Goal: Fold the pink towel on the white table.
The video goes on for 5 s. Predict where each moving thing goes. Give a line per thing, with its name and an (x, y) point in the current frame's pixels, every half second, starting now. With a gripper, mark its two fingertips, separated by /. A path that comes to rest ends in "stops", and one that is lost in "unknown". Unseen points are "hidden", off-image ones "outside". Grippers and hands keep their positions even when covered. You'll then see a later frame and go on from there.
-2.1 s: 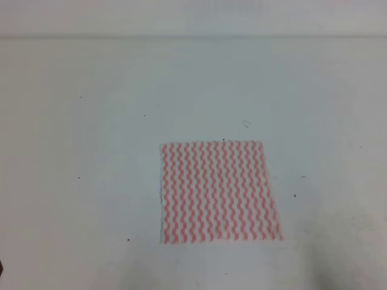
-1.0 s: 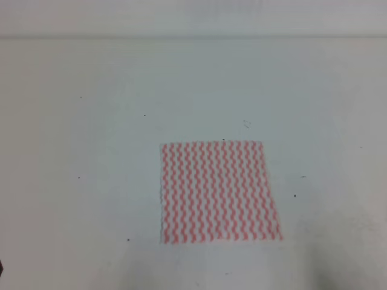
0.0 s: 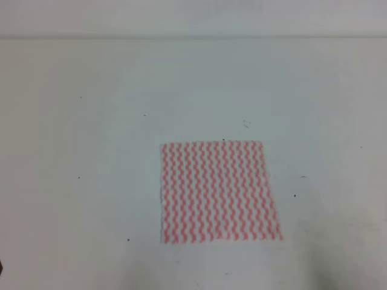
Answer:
robot's left gripper: outside outside outside outside outside (9, 215)/(9, 215) (68, 190)/(68, 190) (118, 188)/(118, 188) (134, 192)/(134, 192) (137, 194)/(137, 194) (139, 195)/(139, 195)
robot's right gripper: outside outside outside outside outside outside (374, 209)/(374, 209) (313, 203)/(313, 203) (273, 220)/(286, 223) (264, 232)/(295, 242) (264, 237)/(295, 249)

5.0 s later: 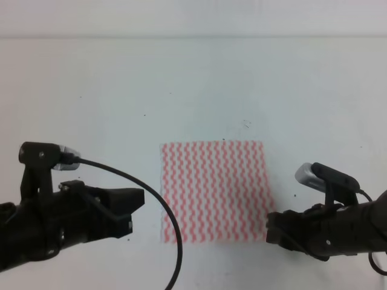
pink zigzag towel: (217, 192) (217, 192) (217, 192) (216, 191) (212, 187) (209, 181) (209, 179) (209, 178) (209, 178) (209, 177) (211, 174)
robot's left gripper: (139, 195)/(139, 195) (140, 195)/(140, 195) (141, 196)/(141, 196) (140, 202)/(140, 202) (148, 212)/(149, 212) (158, 227)/(158, 227) (160, 214)/(164, 222) (156, 211)/(167, 246) (154, 207)/(164, 242) (157, 214)/(163, 237) (164, 223)/(166, 230)
robot's right gripper: (264, 237)/(295, 249) (256, 234)/(285, 245) (264, 237)/(275, 241) (263, 228)/(264, 228) (253, 197)/(253, 197) (251, 185)/(251, 185) (248, 172)/(248, 172) stops

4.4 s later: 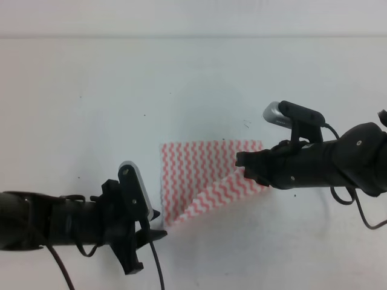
pink zigzag towel: (209, 177) (211, 175) (212, 173) (213, 171) (215, 168) (215, 168) stops
robot's left gripper: (157, 212)/(164, 239) (163, 221)/(165, 231) (170, 212)/(170, 212) (166, 181)/(166, 181) (163, 169)/(163, 169) (162, 164)/(163, 164) (162, 162)/(162, 163) (162, 160)/(163, 160) (164, 153)/(164, 153) (162, 156)/(162, 156) (156, 136)/(166, 148)
robot's right gripper: (248, 172)/(248, 172) (248, 173)/(248, 173) (249, 171)/(249, 171) (252, 165)/(252, 165) (257, 157)/(257, 157) (253, 155)/(254, 155) (249, 152)/(249, 152) (250, 149)/(250, 149) (252, 146)/(252, 146) (249, 150)/(249, 150) (249, 149)/(249, 149)

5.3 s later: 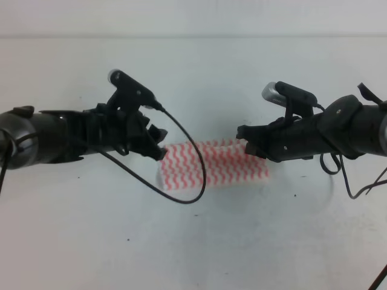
robot's left gripper: (154, 119)/(174, 138) (163, 120)/(178, 132) (164, 121)/(178, 134) (186, 137)/(196, 148) (205, 143)/(211, 150) (227, 153)/(230, 158) (231, 147)/(233, 151) (229, 147)/(232, 152) (228, 147)/(230, 152) (224, 136)/(227, 140) (220, 140)/(223, 144)
robot's right gripper: (249, 150)/(249, 150) (251, 146)/(251, 146) (253, 143)/(253, 143) (254, 144)/(254, 144) (254, 143)/(254, 143) (254, 143)/(254, 143) (254, 143)/(254, 143) (250, 139)/(259, 143) (249, 127)/(273, 138) (239, 121)/(248, 125) (238, 134)/(240, 135)

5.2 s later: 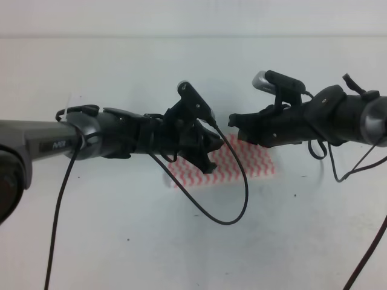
robot's left gripper: (220, 141)/(223, 145) (219, 145)/(222, 149) (219, 145)/(221, 149) (219, 144)/(222, 148) (226, 143)/(228, 145) (231, 157)/(231, 158) (251, 160)/(251, 160) (265, 173)/(265, 173) (248, 144)/(249, 144) (206, 155)/(206, 156) (204, 160)/(204, 160)
robot's right gripper: (242, 135)/(243, 136) (258, 130)/(259, 130) (256, 130)/(256, 131) (254, 139)/(254, 139) (262, 111)/(262, 111) (275, 84)/(275, 84) (276, 82)/(276, 82) (275, 83)/(275, 83) (273, 89)/(273, 89) (259, 101)/(259, 101) (255, 111)/(255, 111)

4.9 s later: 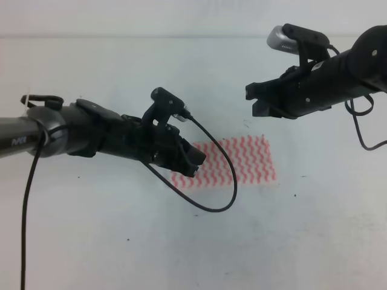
robot's left gripper: (204, 158)/(205, 159) (195, 170)/(195, 171) (188, 172)/(188, 173) (186, 166)/(186, 166) (180, 175)/(181, 175) (187, 151)/(187, 151) (191, 161)/(192, 161) stops
robot's right gripper: (255, 110)/(255, 110) (255, 112)/(255, 112) (255, 112)/(255, 112) (254, 117)/(254, 117) (253, 123)/(253, 123) (255, 124)/(256, 125) (252, 141)/(272, 145) (251, 153)/(277, 157) (252, 161)/(278, 164) (251, 163)/(271, 167) (256, 159)/(259, 160)

